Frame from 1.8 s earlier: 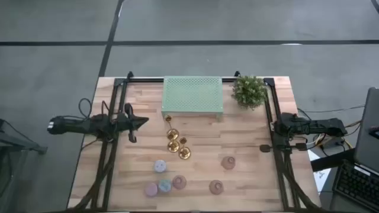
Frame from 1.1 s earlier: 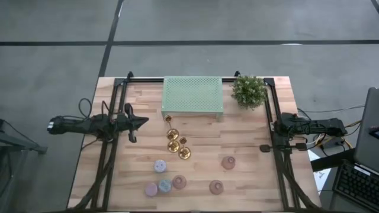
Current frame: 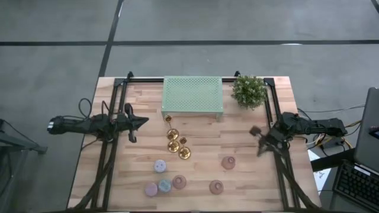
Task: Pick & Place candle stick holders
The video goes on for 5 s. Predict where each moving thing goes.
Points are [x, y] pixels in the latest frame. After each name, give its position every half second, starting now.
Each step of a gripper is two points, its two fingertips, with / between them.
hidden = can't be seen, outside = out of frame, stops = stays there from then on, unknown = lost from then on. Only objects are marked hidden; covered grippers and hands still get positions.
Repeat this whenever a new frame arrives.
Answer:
robot's right gripper: [258, 156]/[258, 156] [242, 116]/[242, 116] [242, 119]/[242, 119] [234, 136]/[234, 136] [234, 145]/[234, 145] [244, 159]/[244, 157] [241, 167]/[241, 159] [232, 167]/[234, 157] [228, 165]/[230, 155] [228, 163]/[230, 157] [227, 158]/[229, 152]

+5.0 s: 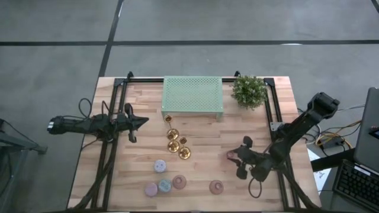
pink glass candlestick holder: [228, 157] [224, 137] [217, 113] [216, 102] [215, 91] [214, 80] stops
robot's right gripper: [227, 158]/[229, 152] [224, 135]/[226, 130] [217, 112]/[220, 107] [211, 92]/[214, 88] [213, 78]/[216, 75] [213, 76]/[217, 74] [211, 78]/[214, 75] [210, 79]/[215, 76] [210, 78]/[217, 72] [211, 83]/[218, 74] [218, 126]/[215, 113]

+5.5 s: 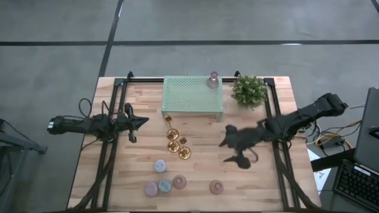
pink glass candlestick holder: [216, 187] [216, 187] [216, 187] [216, 187] [216, 187] [216, 186] [214, 180] [213, 169] [215, 149] [215, 120] [213, 102]
robot's right gripper: [224, 161]/[220, 147] [223, 183]/[219, 169] [223, 192]/[220, 178] [219, 195]/[217, 181] [218, 194]/[216, 180] [218, 190]/[216, 182] [215, 186]/[214, 178] [215, 180]/[214, 173] [219, 152]/[219, 145] [218, 120]/[220, 113] [213, 101]/[216, 96]

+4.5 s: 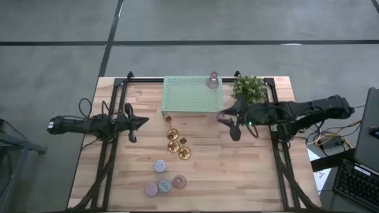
pink glass candlestick holder: [215, 120] [213, 102] [214, 95] [213, 94] stops
robot's right gripper: [218, 120]/[220, 113] [213, 101]/[216, 96] [213, 93]/[217, 89] [212, 90]/[216, 87] [211, 88]/[215, 85] [211, 88]/[215, 85] [210, 89]/[216, 84] [211, 87]/[218, 81] [211, 96]/[216, 88] [209, 129]/[210, 119] [202, 168]/[199, 157]

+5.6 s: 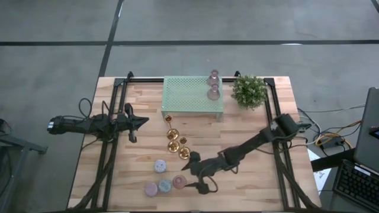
pink glass candlestick holder: [179, 182] [179, 182] [179, 182] [179, 182] [181, 184] [187, 186] [191, 181] [195, 174] [199, 160] [206, 138] [212, 120]
robot's right gripper: [185, 186]/[182, 171] [176, 191]/[173, 176] [176, 189]/[175, 177] [176, 186]/[175, 180] [177, 189]/[176, 182] [183, 191]/[182, 184] [188, 190]/[187, 183] [192, 182]/[191, 174] [195, 163]/[196, 155] [201, 139]/[204, 133] [209, 114]/[214, 110]

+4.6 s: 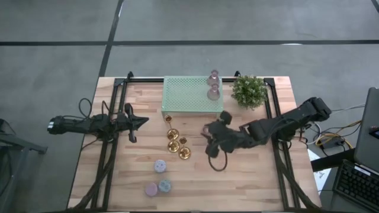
pink glass candlestick holder: [207, 133] [213, 117] [217, 117] [218, 111] [217, 108] [216, 106] [215, 104] stops
robot's right gripper: [202, 134]/[205, 127] [209, 112]/[214, 108] [213, 112]/[219, 108] [216, 107]/[221, 103] [215, 103]/[220, 100] [214, 101]/[219, 98] [209, 99]/[214, 96] stops

